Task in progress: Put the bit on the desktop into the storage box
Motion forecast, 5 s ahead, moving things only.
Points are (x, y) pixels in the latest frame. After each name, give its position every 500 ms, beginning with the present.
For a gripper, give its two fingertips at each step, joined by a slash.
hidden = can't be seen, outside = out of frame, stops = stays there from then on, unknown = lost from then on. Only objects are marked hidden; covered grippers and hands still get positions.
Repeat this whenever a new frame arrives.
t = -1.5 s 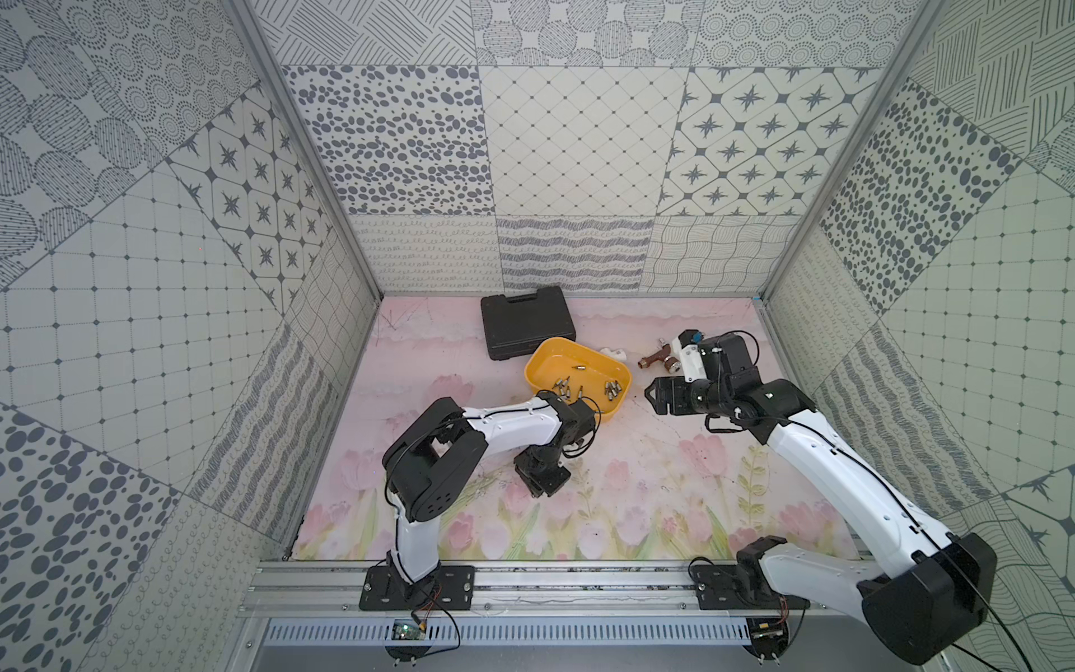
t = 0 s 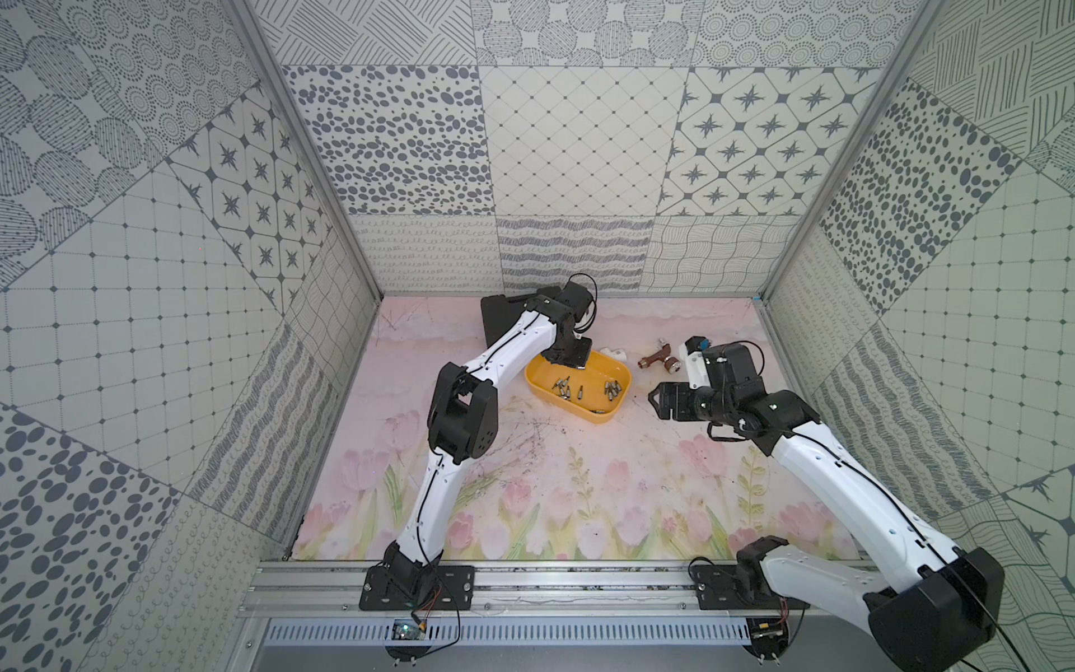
robot's left gripper: (575, 363)/(579, 364) (574, 373)/(578, 374) (570, 371)/(581, 374) (556, 359)/(582, 366) (511, 378)/(552, 386) (464, 400)/(509, 399) (425, 414)/(470, 402) (412, 417)/(457, 403) (409, 422)/(453, 408) (410, 429)/(453, 419) (434, 412)/(474, 411)
robot's right gripper: (650, 397)/(684, 397) (650, 397)/(684, 397) (650, 396)/(685, 397) (670, 387)/(710, 391) (703, 393)/(746, 403) (706, 404)/(749, 414) (695, 394)/(736, 399) (685, 386)/(724, 386) stops

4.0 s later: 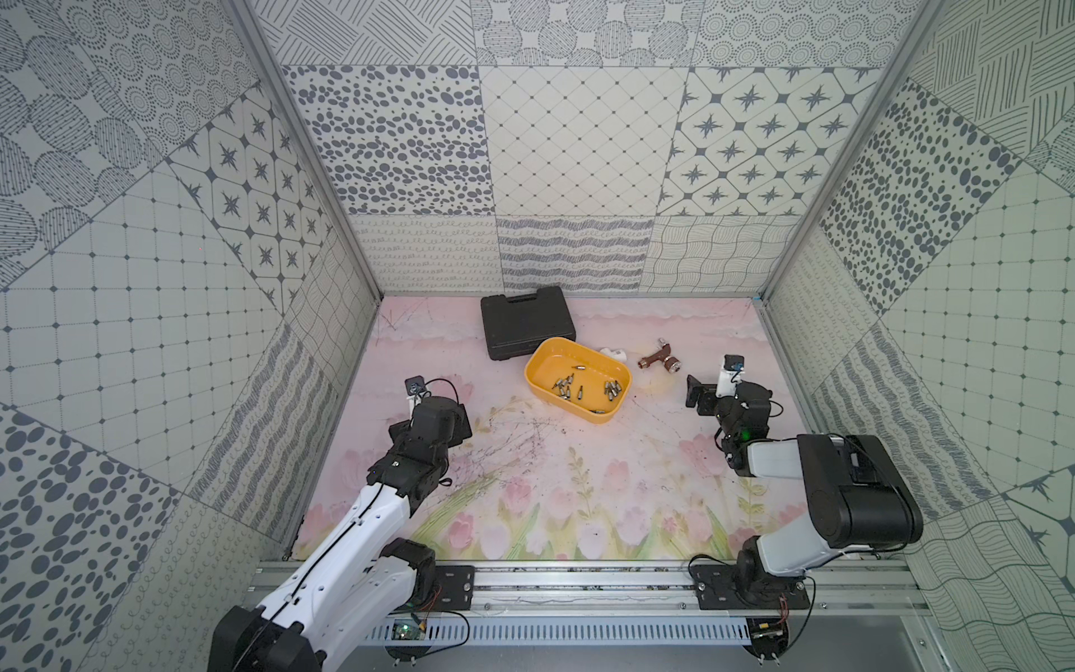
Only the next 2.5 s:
robot's left gripper: (409, 422)/(453, 408) (410, 429)/(453, 419) (434, 412)/(474, 411) (440, 401)/(478, 400) stops

